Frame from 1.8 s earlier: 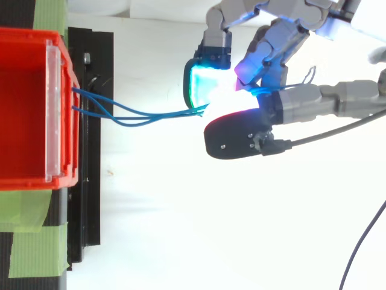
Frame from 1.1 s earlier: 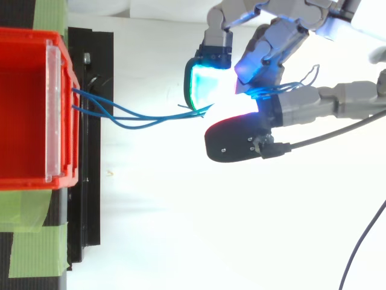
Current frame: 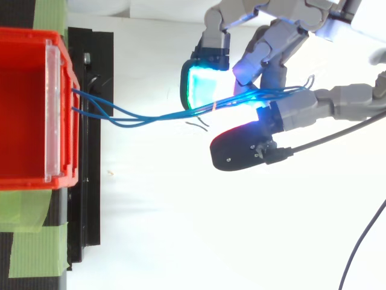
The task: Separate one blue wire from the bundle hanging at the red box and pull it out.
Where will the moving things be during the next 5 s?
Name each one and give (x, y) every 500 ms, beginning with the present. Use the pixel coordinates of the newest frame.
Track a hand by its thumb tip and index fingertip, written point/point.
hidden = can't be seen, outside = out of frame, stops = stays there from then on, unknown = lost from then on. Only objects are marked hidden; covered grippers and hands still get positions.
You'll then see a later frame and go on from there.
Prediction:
robot hand: (210, 140)/(197, 112) (206, 127)/(198, 112) (203, 120)/(200, 113) (203, 120)/(201, 113) (204, 122)/(201, 113) (205, 124)/(200, 112) (210, 137)/(199, 112) (215, 152)/(198, 112) (210, 138)/(199, 112) (205, 125)/(200, 113) (203, 119)/(200, 113)

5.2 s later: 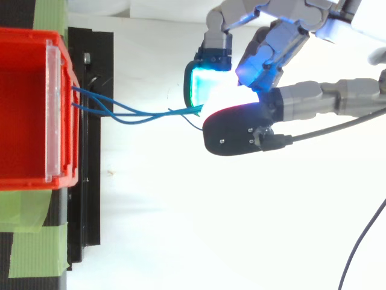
blue wire: (194, 112) (195, 115) (201, 123) (200, 123) (198, 120) (145, 147) (139, 145) (138, 146) (135, 149) (131, 152) (132, 146)
robot hand: (203, 119)/(200, 113) (207, 126)/(199, 112) (214, 145)/(197, 112) (212, 141)/(197, 112) (208, 132)/(198, 113) (207, 127)/(201, 113) (206, 124)/(202, 114) (207, 125)/(203, 114) (208, 127)/(204, 114) (209, 129)/(204, 114) (214, 143)/(204, 114)

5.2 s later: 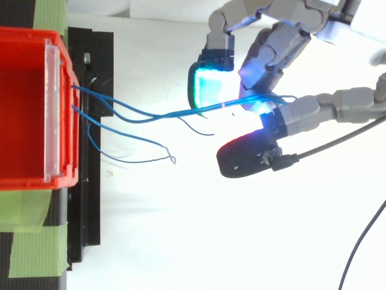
blue wire with tape marker: (197, 111) (197, 110) (197, 110) (196, 111) (198, 109) (200, 109) (205, 112) (206, 117) (206, 119) (207, 121) (207, 123)
blue wire: (195, 112) (195, 111) (195, 112) (195, 112) (196, 111) (199, 111) (203, 113) (204, 118) (205, 120) (205, 122) (206, 124)
robot hand: (217, 149)/(204, 114) (207, 125)/(206, 114) (208, 124)/(204, 113) (209, 129)/(202, 112) (218, 146)/(203, 117) (214, 138)/(204, 116) (208, 125)/(205, 115) (206, 121)/(207, 116) (207, 122)/(207, 116) (209, 126)/(208, 119) (212, 133)/(208, 125)

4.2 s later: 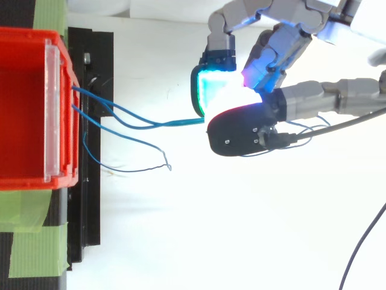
blue wire with tape marker: (206, 120) (207, 122) (208, 124) (209, 125) (211, 126) (209, 127) (210, 127) (212, 128) (212, 128) (212, 127) (213, 125)
blue wire: (205, 121) (205, 123) (206, 124) (206, 126) (207, 127) (206, 129) (207, 129) (208, 129) (207, 130) (215, 132) (228, 134)
robot hand: (207, 122)/(207, 116) (210, 129)/(208, 121) (214, 135)/(208, 127) (217, 140)/(208, 131) (217, 139)/(208, 133) (216, 138)/(208, 133) (216, 138)/(209, 133) (216, 137)/(209, 133) (216, 139)/(208, 133) (215, 136)/(209, 133) (214, 131)/(212, 133)

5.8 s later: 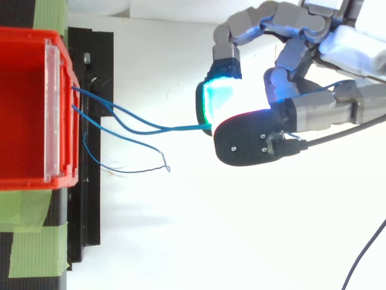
blue wire with tape marker: (214, 125) (215, 125) (215, 125) (216, 126) (216, 126) (217, 126) (214, 131) (211, 134) stops
blue wire: (210, 128) (210, 129) (210, 129) (210, 129) (211, 129) (212, 129) (211, 136) (208, 139) (209, 140) stops
robot hand: (213, 130)/(212, 132) (214, 130)/(212, 132) (214, 131)/(211, 132) (214, 131)/(210, 133) (215, 130)/(210, 134) (216, 129)/(209, 137) (217, 140)/(209, 140) (218, 145)/(210, 142) (217, 145)/(213, 143) (217, 145)/(216, 143) (216, 145)/(218, 144)

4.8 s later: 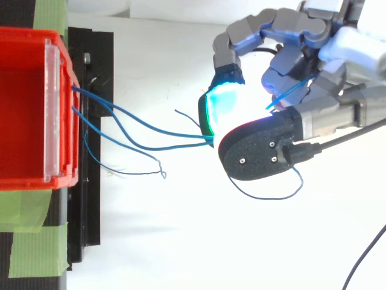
blue wire with tape marker: (212, 135) (212, 135) (210, 128) (207, 119) (204, 110) (203, 98) (198, 85) (197, 82) (197, 84) stops
blue wire: (211, 141) (210, 141) (191, 141) (168, 141) (145, 141) (125, 132) (134, 136) (125, 132) (127, 133) stops
robot hand: (217, 145)/(218, 144) (216, 145)/(218, 144) (217, 144)/(220, 142) (218, 142)/(223, 140) (219, 140)/(226, 138) (215, 130)/(221, 121) (201, 130)/(208, 109) (197, 120)/(206, 100) (191, 110)/(205, 95) (186, 101)/(204, 89) (185, 98)/(204, 88)

